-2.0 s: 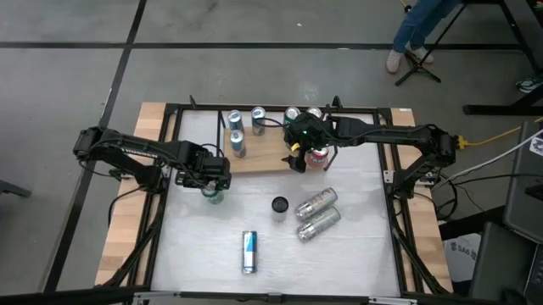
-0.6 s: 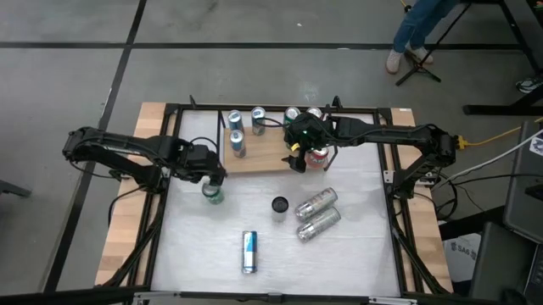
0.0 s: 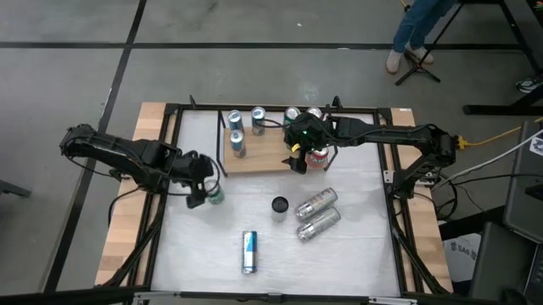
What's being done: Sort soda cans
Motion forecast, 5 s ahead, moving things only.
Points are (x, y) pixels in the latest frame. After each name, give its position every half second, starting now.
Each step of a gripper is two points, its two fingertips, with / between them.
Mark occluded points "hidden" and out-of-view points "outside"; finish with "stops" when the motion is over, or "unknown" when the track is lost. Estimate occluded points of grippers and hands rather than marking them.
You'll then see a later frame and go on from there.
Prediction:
green soda can: (213, 192) (214, 192) (214, 192) (214, 191) (215, 189) (216, 184) (217, 180) (218, 180) (220, 181) (224, 185) (228, 188)
robot's left gripper: (207, 177)/(211, 195) (204, 172)/(203, 192) (207, 180)/(205, 199) (209, 182)/(209, 201) (208, 182)/(214, 197) (208, 183)/(216, 189) (209, 186)/(215, 190) (192, 176)/(199, 181) (201, 166)/(209, 171) (214, 183)/(220, 189) (212, 184)/(218, 191)

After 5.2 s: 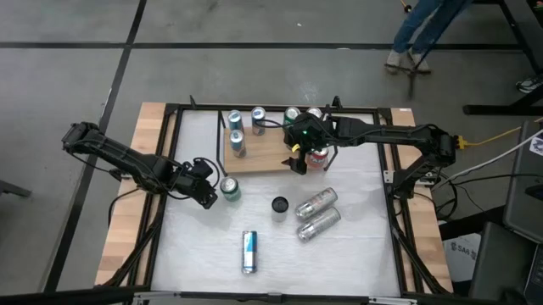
green soda can: (230, 189) (230, 189) (230, 189) (230, 189) (232, 189) (241, 192) (245, 192) stops
robot's left gripper: (210, 184)/(216, 190) (210, 183)/(216, 190) (210, 182)/(216, 188) (210, 182)/(216, 188) (215, 177)/(221, 183) (225, 180)/(232, 185) (231, 177)/(237, 182) stops
robot's right gripper: (282, 162)/(286, 142) (282, 162)/(285, 142) (264, 160)/(264, 141) (255, 176)/(252, 151) (239, 186)/(236, 162) (239, 189)/(237, 167) (242, 193)/(240, 171) (242, 201)/(240, 179) (242, 200)/(241, 178) (245, 199)/(240, 178) (247, 196)/(241, 175)

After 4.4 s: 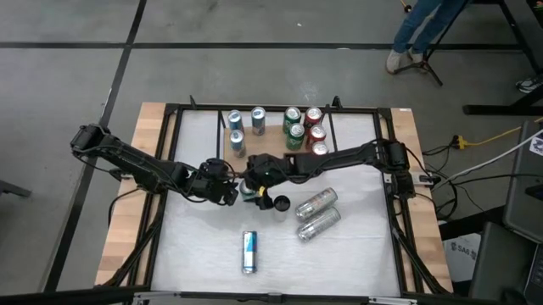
green soda can: (249, 191) (249, 191) (249, 191) (249, 191) (249, 191) (249, 191) (251, 190) (259, 177) (275, 163) (287, 156) (289, 155)
robot's right gripper: (244, 200)/(240, 178) (246, 198)/(239, 176) (250, 197)/(243, 176) (250, 198)/(243, 177) (251, 200)/(244, 180) (250, 198)/(244, 182) (252, 197)/(246, 181) (257, 186)/(253, 168) (278, 160)/(277, 142) (284, 161)/(285, 144) (287, 160)/(288, 143)

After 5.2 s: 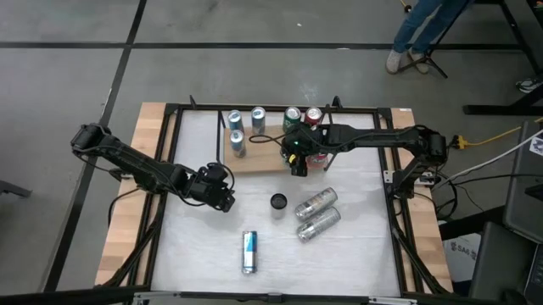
robot's left gripper: (229, 185)/(235, 192) (229, 186)/(235, 192) (231, 185)/(236, 191) (237, 176)/(244, 181) (238, 176)/(244, 181) (238, 176)/(244, 181) (238, 176)/(244, 181) (239, 176)/(245, 181) (254, 166)/(260, 172) (266, 167)/(271, 174) (270, 179)/(273, 187)
robot's right gripper: (287, 159)/(288, 143) (287, 160)/(289, 143) (287, 160)/(289, 143) (287, 160)/(289, 143) (287, 160)/(289, 143) (287, 162)/(289, 141) (287, 162)/(289, 141) (282, 158)/(285, 137) (298, 154)/(299, 131) (301, 156)/(303, 133) (298, 168)/(297, 146)

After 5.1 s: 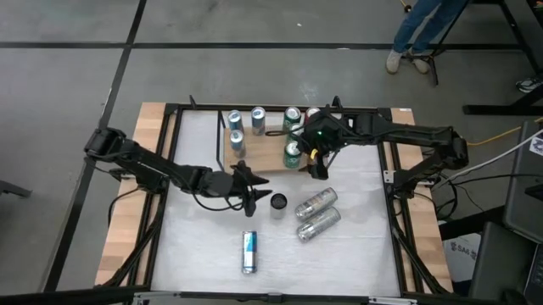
robot's left gripper: (270, 182)/(273, 191) (266, 197)/(267, 206) (262, 208)/(263, 217) stops
robot's right gripper: (299, 170)/(297, 148) (298, 180)/(296, 158) (285, 199)/(285, 175) (271, 204)/(283, 183) (264, 201)/(280, 184) (263, 201)/(280, 186) (264, 200)/(281, 185) (265, 201)/(282, 186) (265, 204)/(282, 189) (266, 207)/(281, 193) (268, 204)/(278, 195)

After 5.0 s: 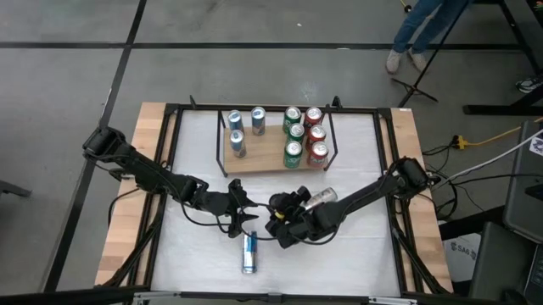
clear bottle with black cap: (277, 207) (274, 198) (271, 182) (268, 164) (266, 150) (267, 151) (267, 150) (267, 148) stops
robot's left gripper: (258, 207)/(259, 217) (251, 208)/(252, 217) (250, 205)/(251, 214) (251, 198)/(253, 207) (251, 196)/(254, 205) stops
robot's right gripper: (268, 204)/(278, 195) (267, 197)/(276, 186) (254, 178)/(260, 164) (258, 157)/(259, 144) (262, 154)/(260, 141) (261, 154)/(259, 141) (262, 156)/(261, 143) (262, 151)/(261, 138) (262, 154)/(261, 135) (259, 145)/(259, 125) (263, 146)/(264, 127)

